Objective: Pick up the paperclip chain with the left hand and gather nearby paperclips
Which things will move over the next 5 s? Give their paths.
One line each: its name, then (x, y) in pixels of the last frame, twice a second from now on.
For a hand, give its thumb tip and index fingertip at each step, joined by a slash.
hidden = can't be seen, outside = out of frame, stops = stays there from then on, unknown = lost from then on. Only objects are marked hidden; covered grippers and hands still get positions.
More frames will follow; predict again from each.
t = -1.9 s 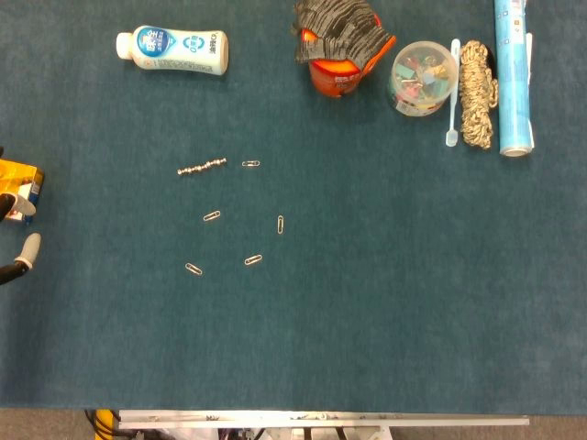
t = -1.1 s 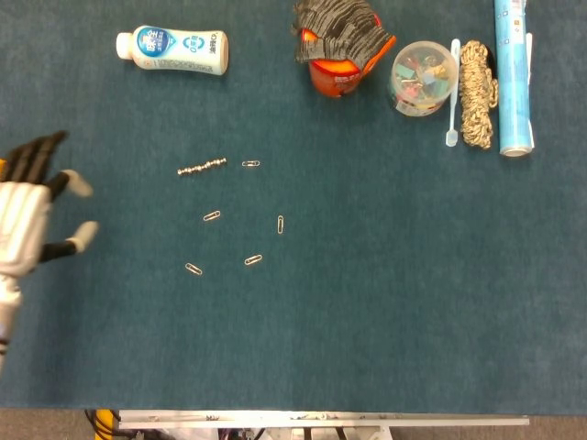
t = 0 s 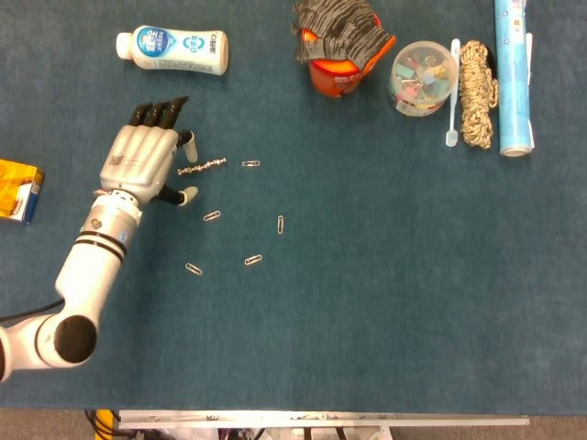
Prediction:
left robot hand: (195, 190)/(194, 160) (201, 176)/(195, 152) (203, 174)/(195, 153) (214, 176)/(205, 157) (220, 177)/(211, 159) (222, 176)/(214, 160) (224, 173)/(217, 162) (225, 171)/(218, 162) (224, 169)/(217, 161) (221, 167)/(216, 160) (219, 164)/(214, 159)

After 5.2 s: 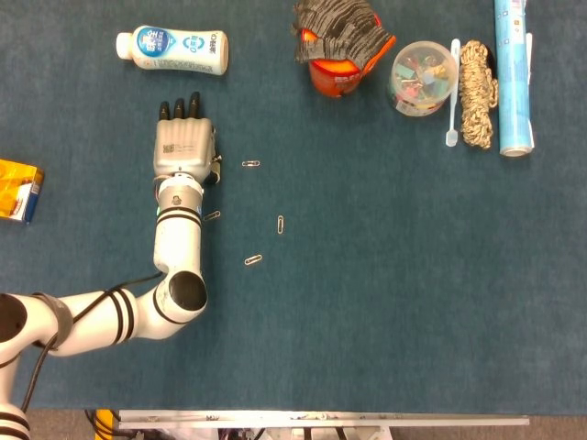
metal bead chain: (198, 164) (213, 168) (217, 168) (242, 163) (253, 154) (257, 151) (252, 158) (235, 171) (226, 188) (224, 200) (223, 203)
silver paperclip: (250, 163) (250, 163) (250, 163) (250, 163) hidden hidden hidden hidden hidden hidden (223, 216)
left robot hand: (218, 163)/(213, 159) (227, 166)/(221, 160) (227, 166)/(220, 159) (250, 163)/(244, 156) (261, 153)/(255, 147) (265, 150)/(259, 144) (259, 158)/(253, 151) (239, 173)/(233, 166) (231, 189)/(225, 182) (229, 201)/(223, 195) (229, 203)/(222, 196)

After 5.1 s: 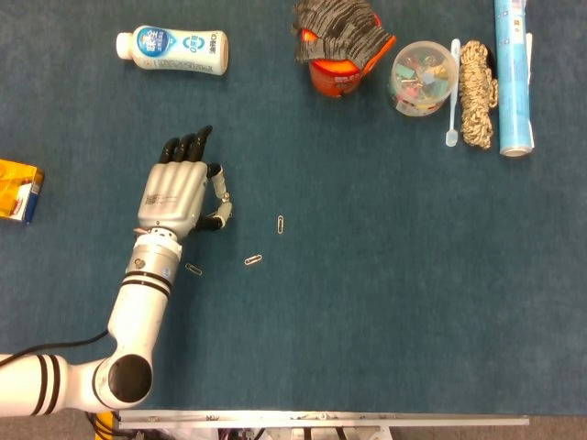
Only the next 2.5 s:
metal bead chain: (223, 203) (220, 204) (214, 203) (159, 220) (158, 207) (168, 200)
silver paperclip: (223, 216) (224, 217) (216, 214) (163, 231) (167, 229) (166, 225)
silver paperclip: (212, 216) (213, 218) hidden hidden (156, 225) (157, 223)
left robot hand: (228, 203)/(222, 196) (226, 205)/(219, 199) (218, 204)/(212, 197) (163, 221)/(157, 214) (158, 225)/(152, 198) (127, 237)/(122, 177)

